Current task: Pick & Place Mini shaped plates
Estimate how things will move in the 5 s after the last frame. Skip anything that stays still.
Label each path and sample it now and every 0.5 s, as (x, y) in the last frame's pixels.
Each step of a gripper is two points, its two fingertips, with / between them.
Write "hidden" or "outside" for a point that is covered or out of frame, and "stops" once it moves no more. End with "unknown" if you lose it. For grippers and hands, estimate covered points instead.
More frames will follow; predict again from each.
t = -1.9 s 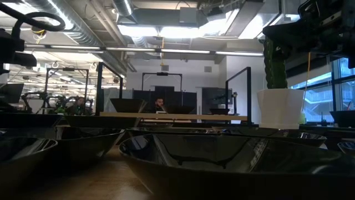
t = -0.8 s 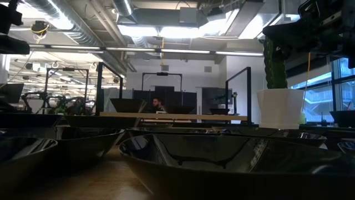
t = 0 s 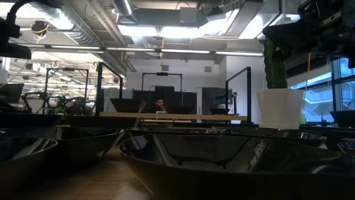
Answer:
black square mini plate: hidden hidden hidden hidden (20, 88) (102, 55) (140, 52) (134, 74) (130, 88) (129, 89) (129, 94)
robot's left gripper: outside outside outside outside outside (104, 24)/(104, 24) (132, 69)/(132, 69) (127, 85)/(127, 85) (126, 88)/(126, 88) (126, 88)/(126, 88) (130, 88)/(129, 89)

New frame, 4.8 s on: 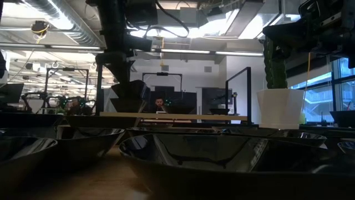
black square mini plate: (129, 90) (128, 101) (128, 106) stops
robot's left gripper: (128, 88)/(127, 89) (132, 83)/(130, 85) outside outside outside (93, 12)/(93, 12) (99, 42)/(99, 42) stops
robot's right gripper: (263, 29)/(263, 29) (263, 29)/(263, 29) (263, 29)/(263, 29) (263, 29)/(263, 29) (263, 29)/(263, 29) (263, 29)/(263, 30) (264, 23)/(263, 23) (263, 29)/(263, 30) (235, 56)/(235, 56) (194, 76)/(193, 76) (171, 113)/(165, 106)

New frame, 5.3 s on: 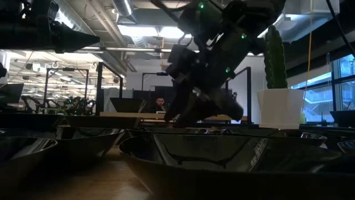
black oval mini plate: (155, 129) (155, 129) (155, 129) (155, 129) (155, 129) (155, 129) (155, 129) (156, 126) (157, 80) (171, 65) (179, 77)
robot's right gripper: (172, 128)/(165, 119) (169, 129)/(164, 122) (163, 123)/(160, 120) (160, 127)/(156, 120) (153, 120)/(149, 111) (161, 120)/(154, 113) (155, 134)/(150, 127) (155, 131)/(155, 131) (156, 82)/(156, 82) (166, 62)/(166, 62) (170, 73)/(170, 73)

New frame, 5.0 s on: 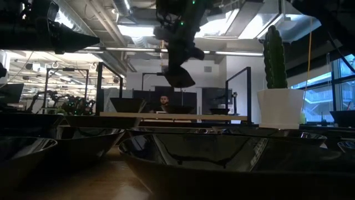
black oval mini plate: (179, 77) (175, 82) (164, 77) (175, 87) (177, 108) stops
robot's right gripper: (170, 73)/(170, 73) (168, 81)/(169, 81) (162, 76)/(162, 76) (167, 85)/(167, 85) (165, 98)/(168, 97) (152, 73)/(157, 73) outside (202, 20)/(201, 20) (218, 29)/(217, 29) (226, 38)/(225, 38) (278, 74)/(277, 74)

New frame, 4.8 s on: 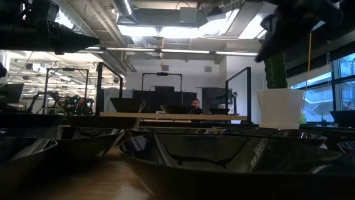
small black rimmed square dish: (308, 139) (308, 139) (308, 139) (308, 139) (308, 139) (308, 139) (308, 139) (295, 125) (263, 92) (216, 70) (216, 94)
robot's right gripper: (255, 62)/(255, 62) (301, 87)/(300, 87) (322, 114)/(309, 110) (320, 129)/(307, 123) (315, 133)/(303, 127) (315, 134)/(306, 129) (315, 140)/(306, 134) (310, 136)/(309, 135) (264, 81)/(264, 81) (213, 67)/(214, 66) (213, 92)/(213, 92)

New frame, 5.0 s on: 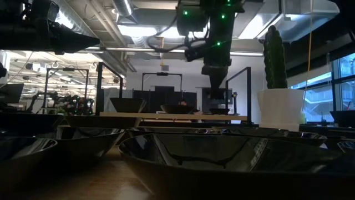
small black rimmed square dish: (216, 94) (217, 99) (218, 102) (219, 105) (219, 109) stops
robot's left gripper: (99, 42)/(99, 42) (99, 42)/(99, 42) (99, 42)/(99, 42) (99, 42)/(99, 42) (99, 42)/(99, 42) (99, 42)/(99, 42) (99, 44)/(99, 44) (99, 45)/(99, 45) (99, 50)/(99, 50) (97, 41)/(97, 41) outside
robot's right gripper: (213, 92)/(213, 92) (215, 96)/(215, 96) (217, 99)/(217, 99) (217, 102)/(217, 101) (216, 103)/(217, 100) (202, 89)/(203, 88) outside outside (294, 6)/(294, 7) (295, 9)/(294, 9) (295, 10)/(294, 10)

